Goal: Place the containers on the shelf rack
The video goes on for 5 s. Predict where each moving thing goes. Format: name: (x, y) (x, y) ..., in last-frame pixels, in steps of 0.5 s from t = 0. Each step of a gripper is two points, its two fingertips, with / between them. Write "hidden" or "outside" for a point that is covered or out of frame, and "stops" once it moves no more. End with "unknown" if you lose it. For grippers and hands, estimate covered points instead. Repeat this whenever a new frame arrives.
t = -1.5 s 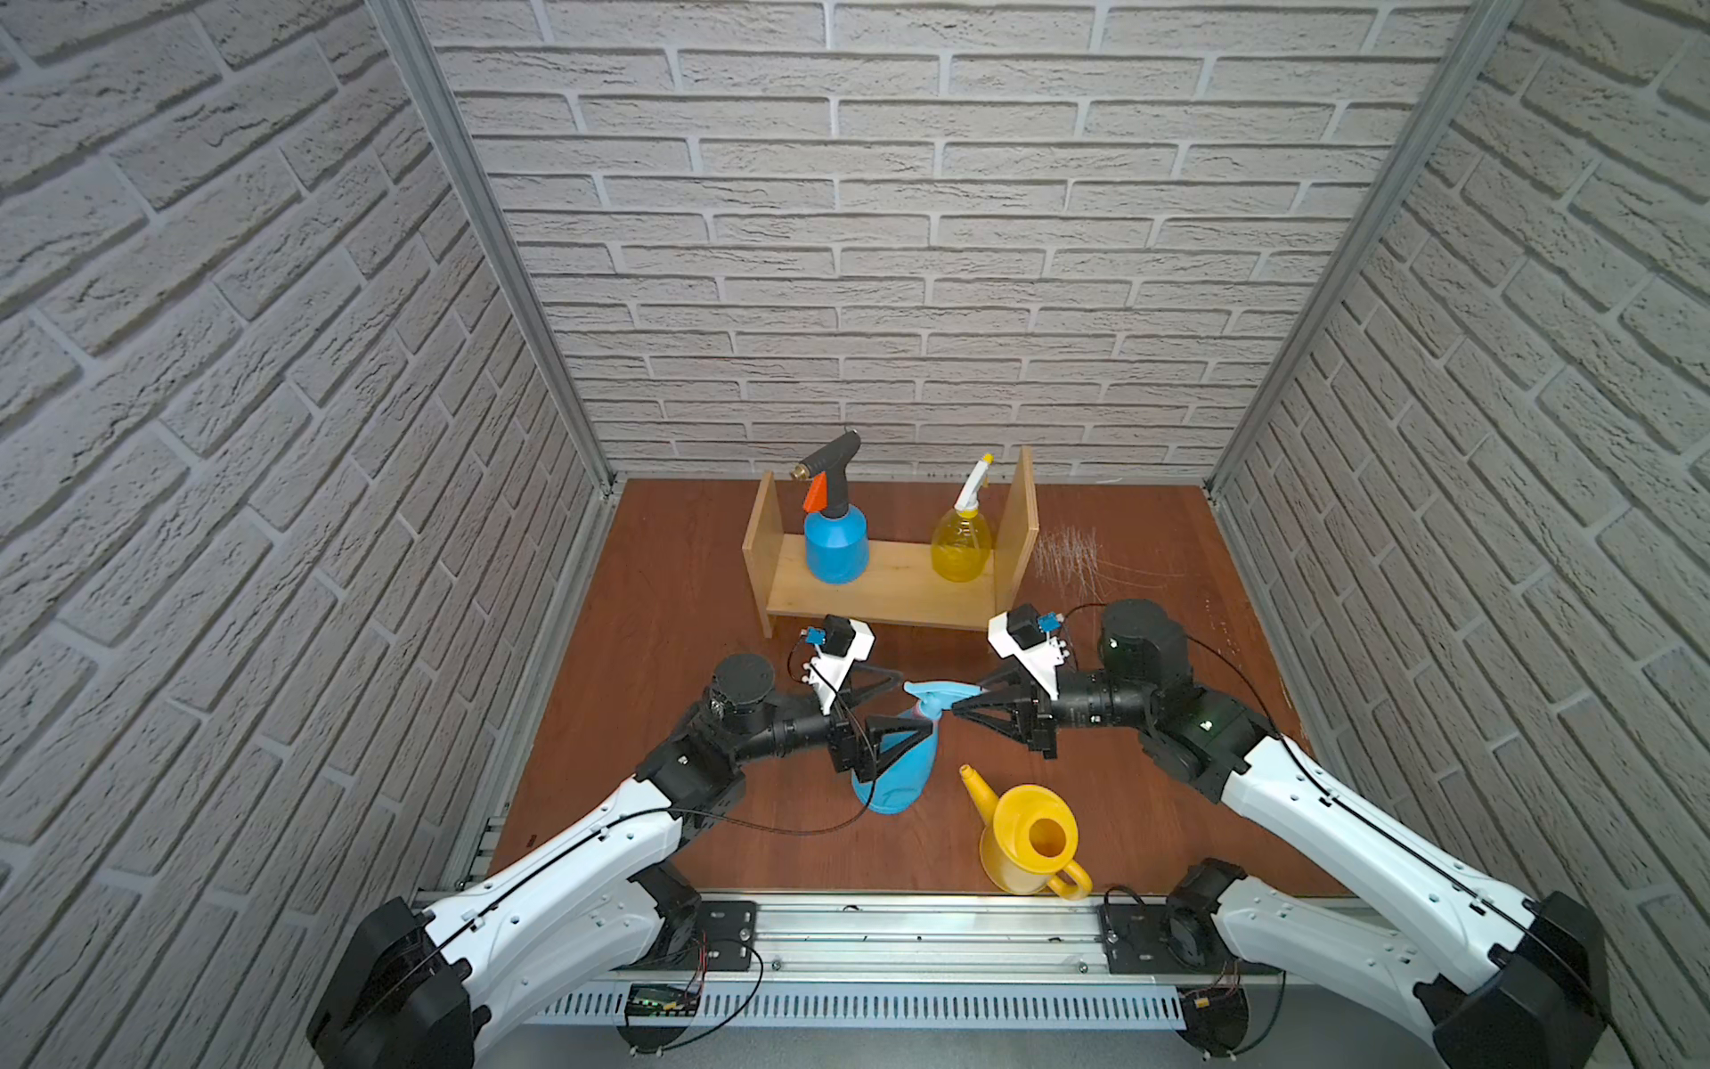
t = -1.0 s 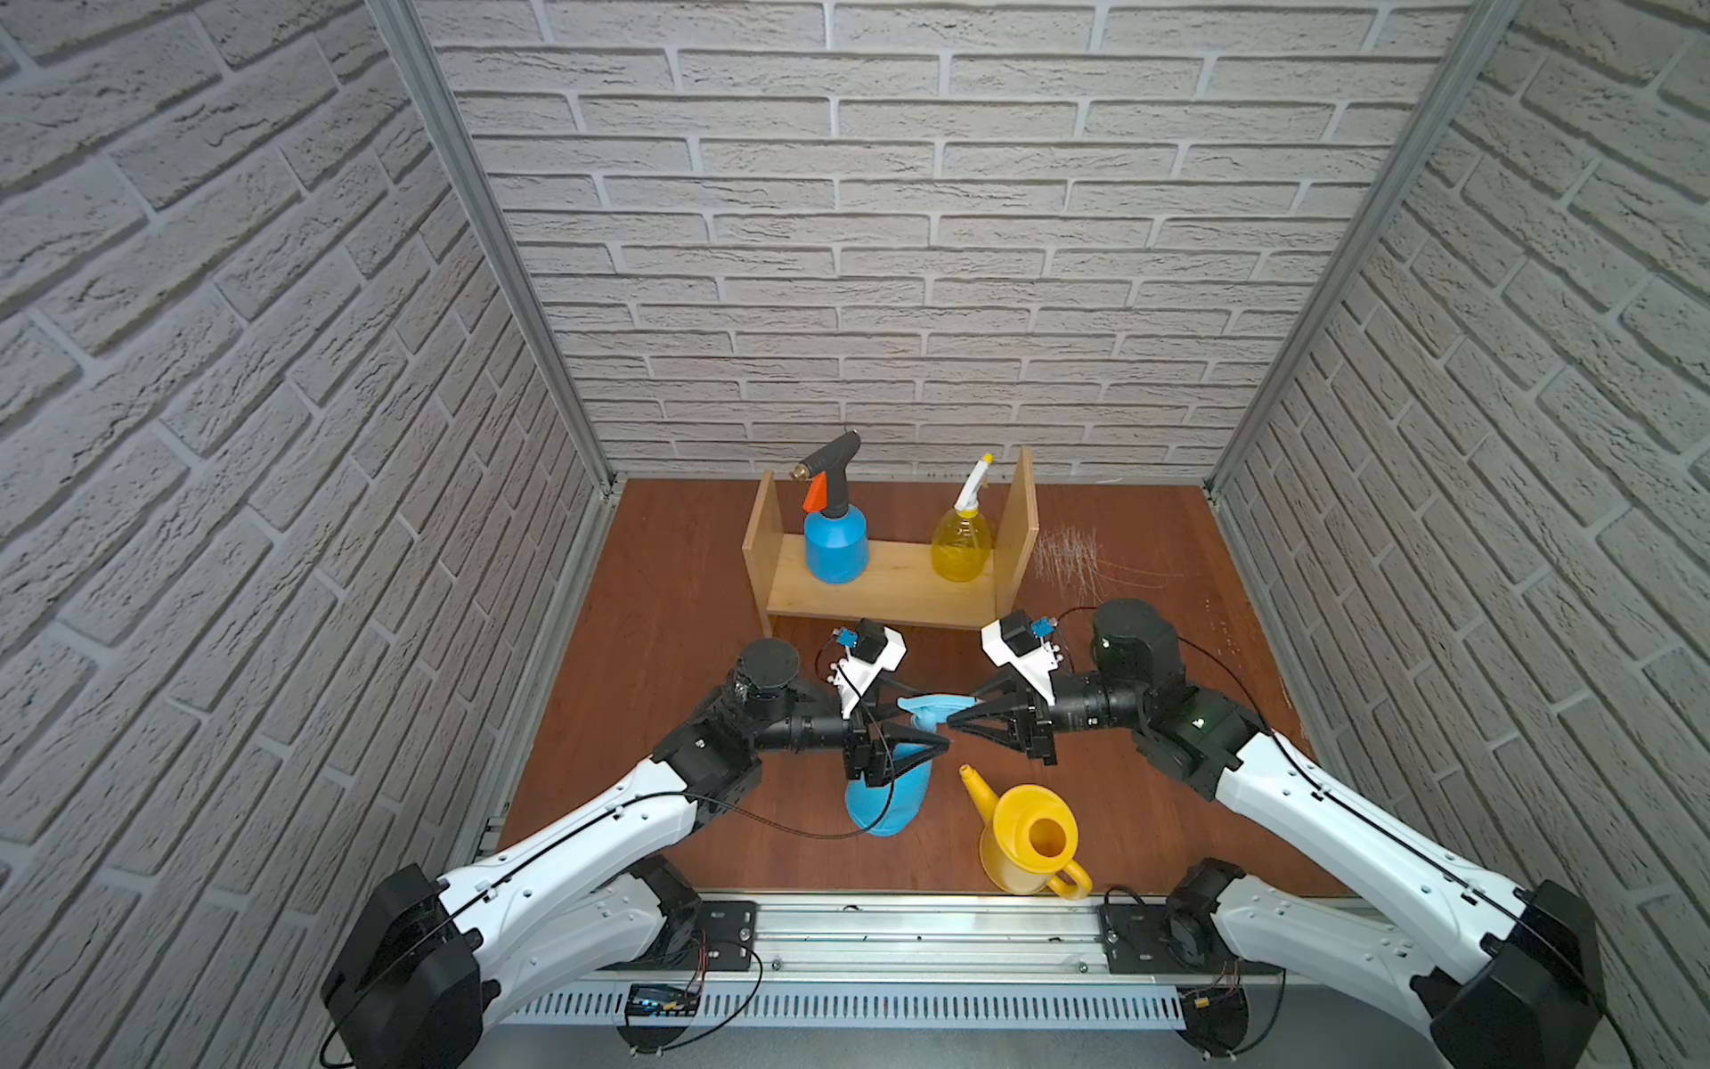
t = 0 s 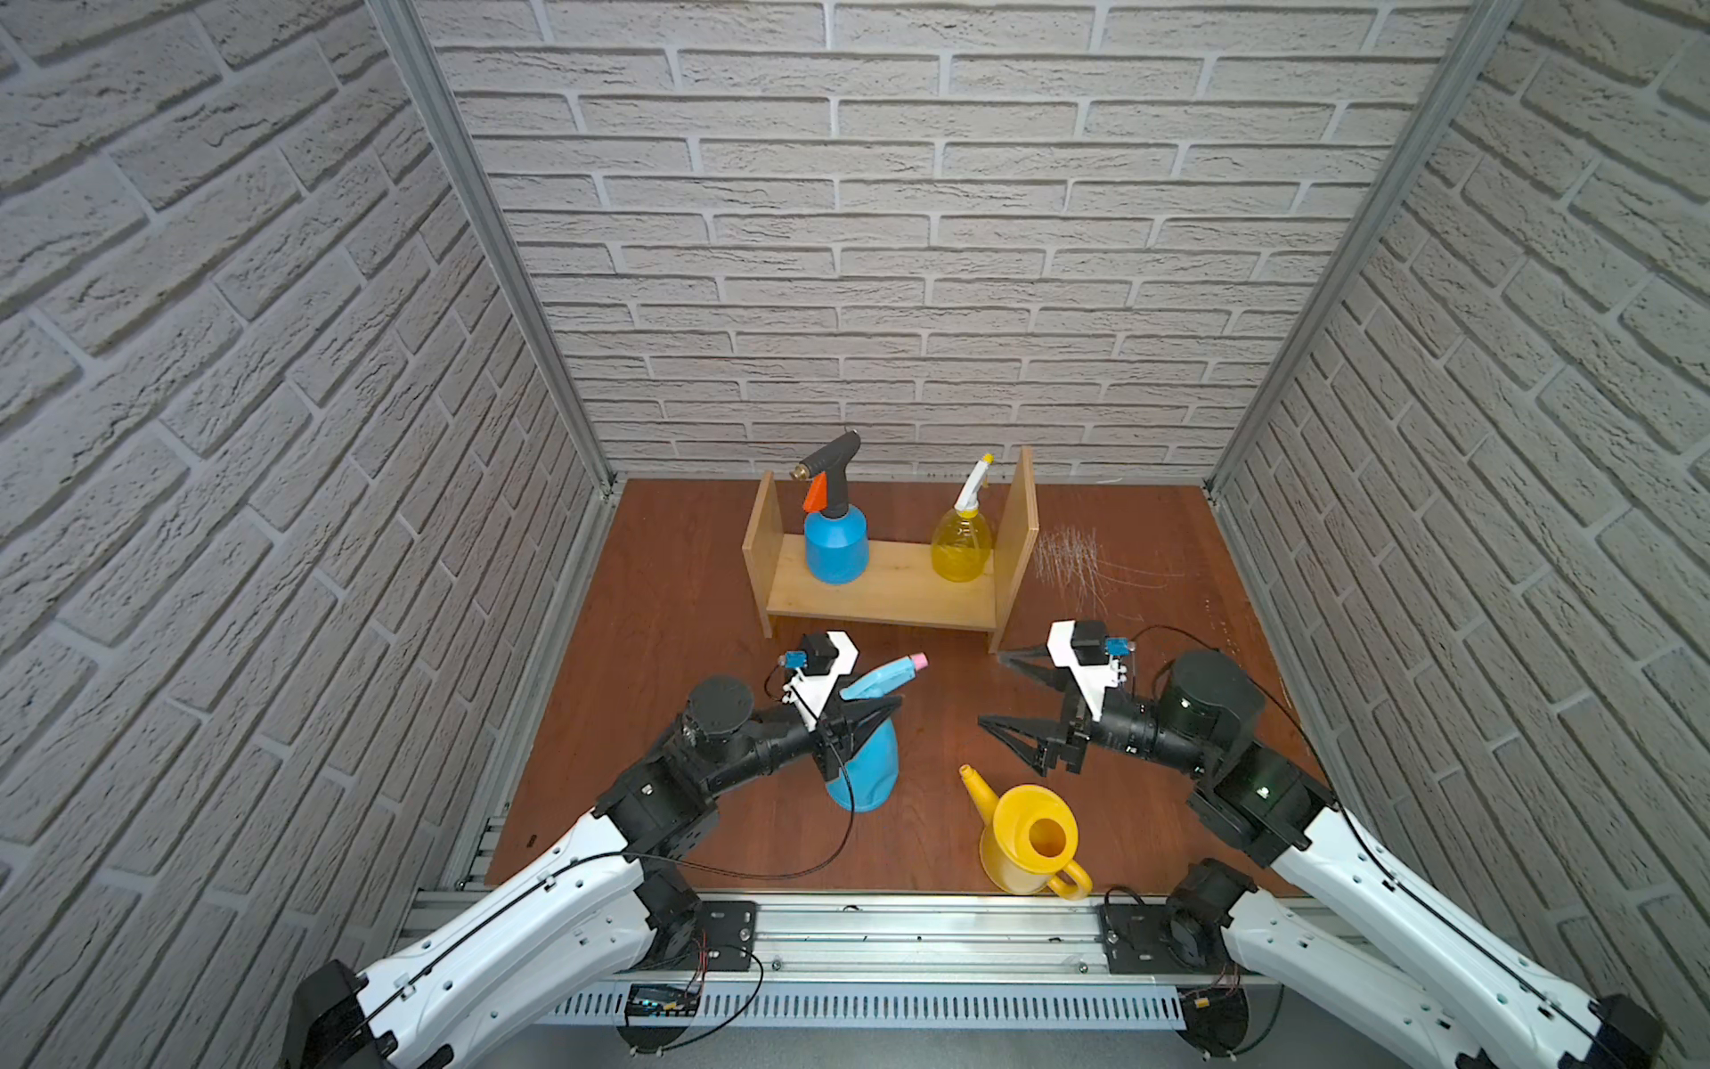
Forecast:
light blue spray bottle with pink nozzle: (866, 746) (841, 677) (817, 608) (805, 574) (803, 563) stops
robot's left gripper: (887, 677)/(900, 697) (793, 572)/(815, 579) (794, 528)/(815, 533) (788, 514)/(809, 517) (784, 504)/(805, 506) (785, 496)/(805, 497) (775, 499)/(811, 501) (756, 499)/(808, 502) (730, 527)/(789, 532) (872, 631)/(910, 667) (864, 708)/(900, 752)
robot's right gripper: (978, 719)/(998, 658) (1009, 675)/(1054, 633) (1012, 671)/(1058, 630) (1014, 671)/(1060, 630) (1014, 671)/(1061, 630) (1016, 671)/(1062, 629) (1016, 671)/(1062, 629) (1016, 671)/(1062, 629) (1014, 673)/(1060, 630) (982, 693)/(1016, 642) (980, 726)/(1017, 684)

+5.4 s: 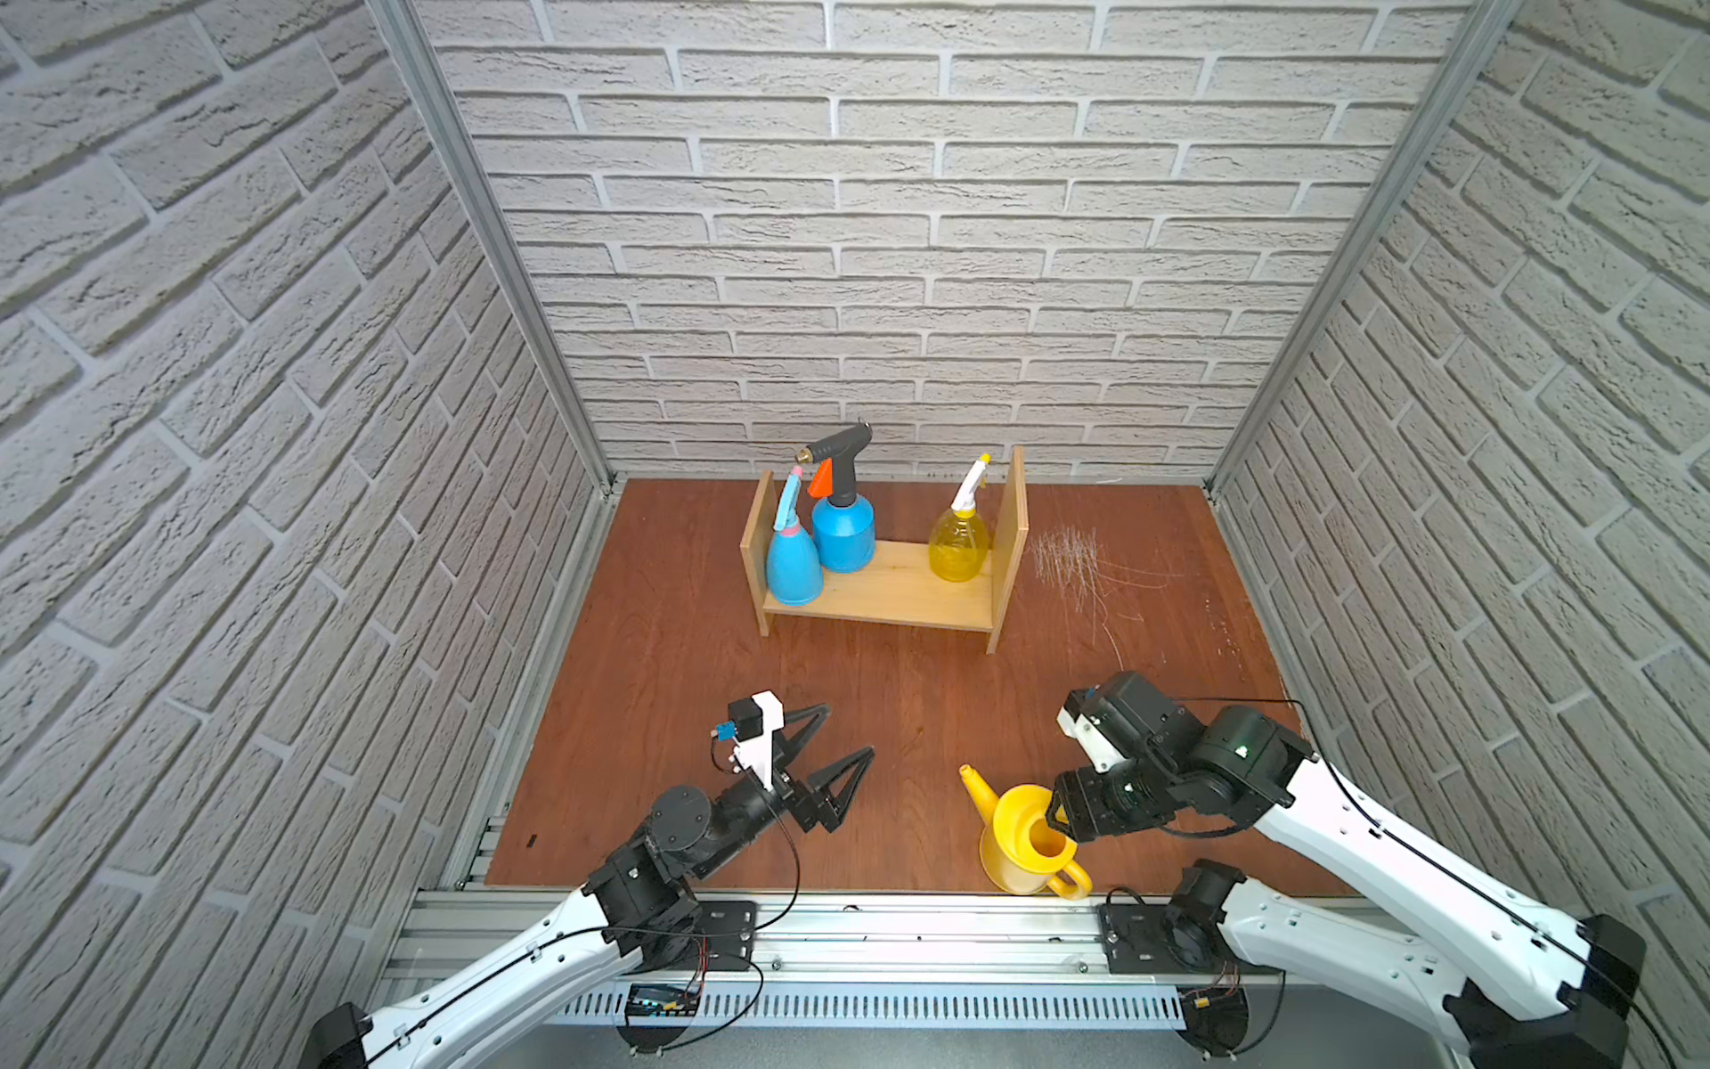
yellow watering can: (1026, 836) (1023, 834) (999, 815) (974, 796) (961, 784) (956, 776) (947, 769) (926, 764) (906, 759) (896, 760) (927, 723)
robot's left gripper: (828, 703)/(863, 749) (829, 708)/(868, 752) (840, 708)/(879, 751) (856, 695)/(900, 722) (903, 694)/(942, 719) (926, 696)/(944, 703) (916, 691)/(929, 695) (882, 685)/(893, 687) (863, 683)/(874, 687) (854, 685)/(864, 688) (795, 664)/(831, 675)
robot's right gripper: (1031, 770)/(1085, 753) (1050, 819)/(1096, 810) (1041, 831)/(1071, 823) (1022, 818)/(1039, 811) (998, 788)/(1014, 781) (990, 771)/(1005, 764) (968, 759)/(995, 745) (961, 758)/(1005, 731) (944, 788)/(981, 740) (929, 779)/(935, 768) (963, 756)/(971, 745)

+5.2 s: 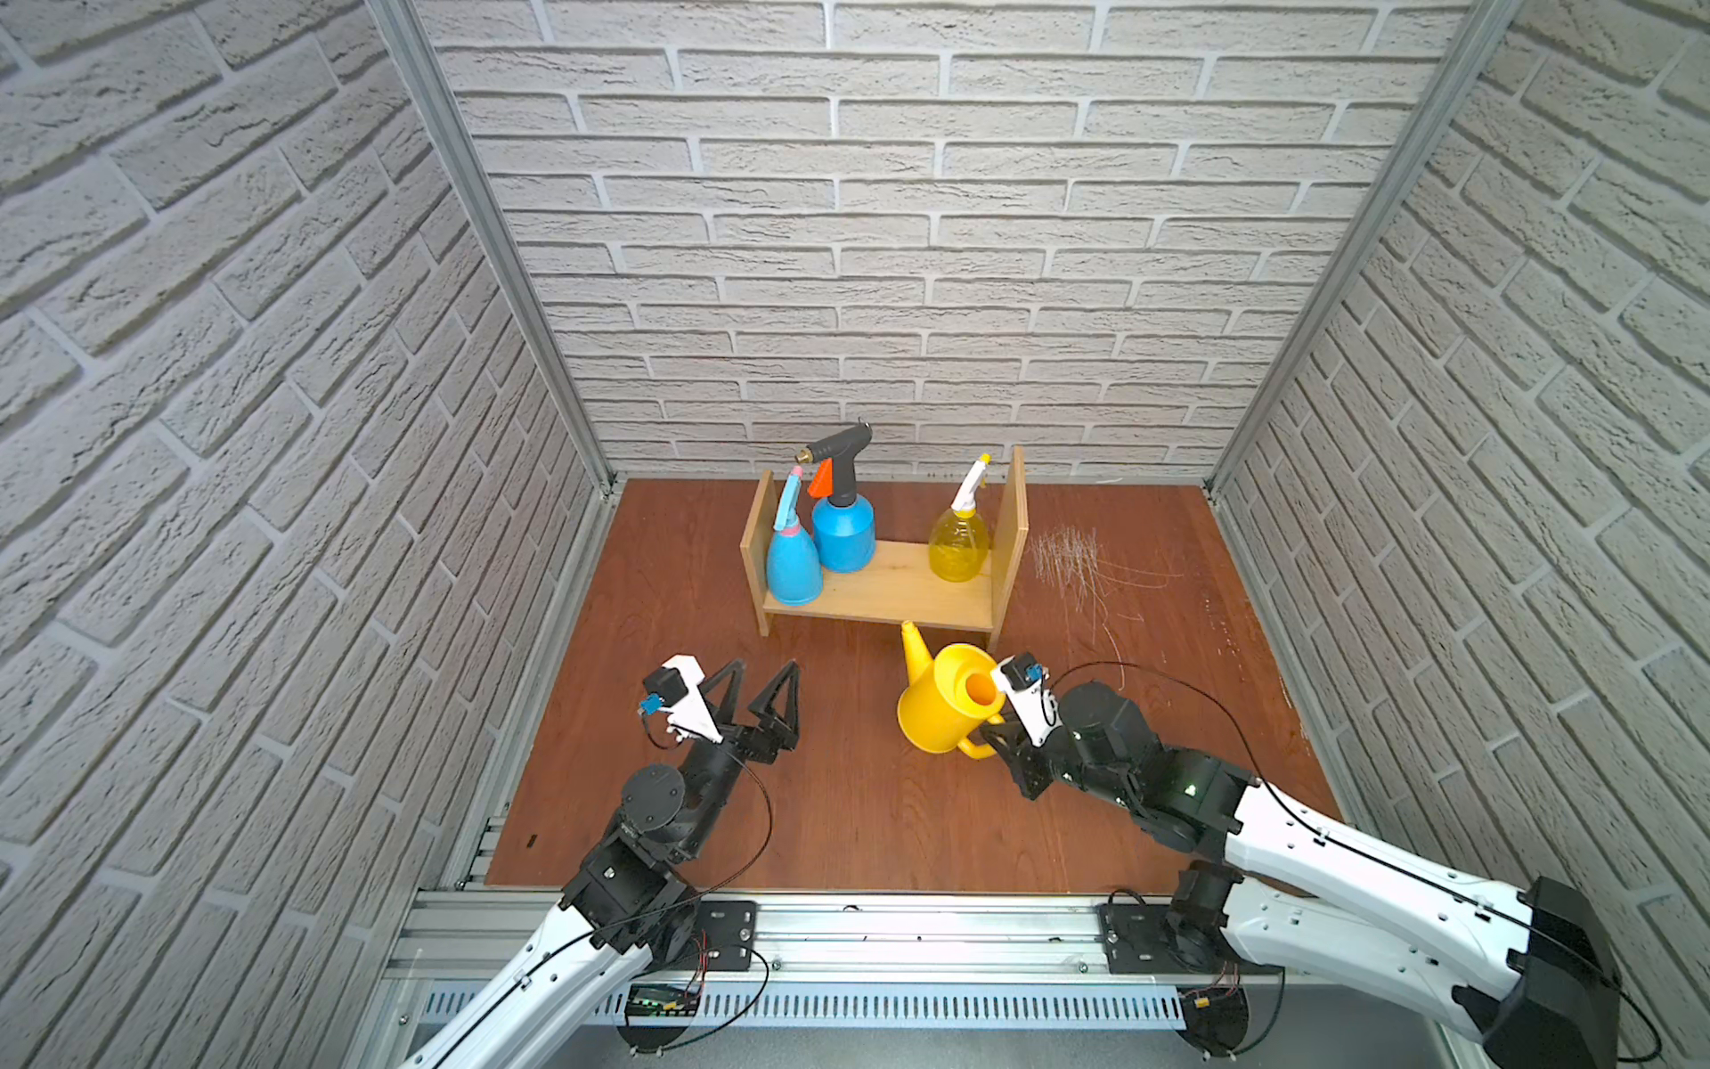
yellow watering can: (949, 698) (929, 646) (909, 595) (902, 567) stops
robot's left gripper: (743, 662)/(792, 667) (726, 672)/(779, 666) (718, 674)/(771, 669) (716, 678)/(768, 674) (717, 679)/(769, 675) (720, 679)/(771, 678) (746, 680)/(795, 685) (707, 672)/(769, 662) (670, 630)/(737, 621) (663, 633)/(723, 627) (665, 622)/(724, 615)
robot's right gripper: (980, 732)/(991, 723) (953, 659)/(967, 654) (910, 618)/(925, 614) (909, 597)/(923, 594) (896, 596)/(931, 588) (919, 633)/(965, 617) (1013, 669)/(1074, 644) (1118, 625)/(1183, 641) (1097, 640)/(1159, 647) (1103, 621)/(1165, 629) (1103, 621)/(1166, 629)

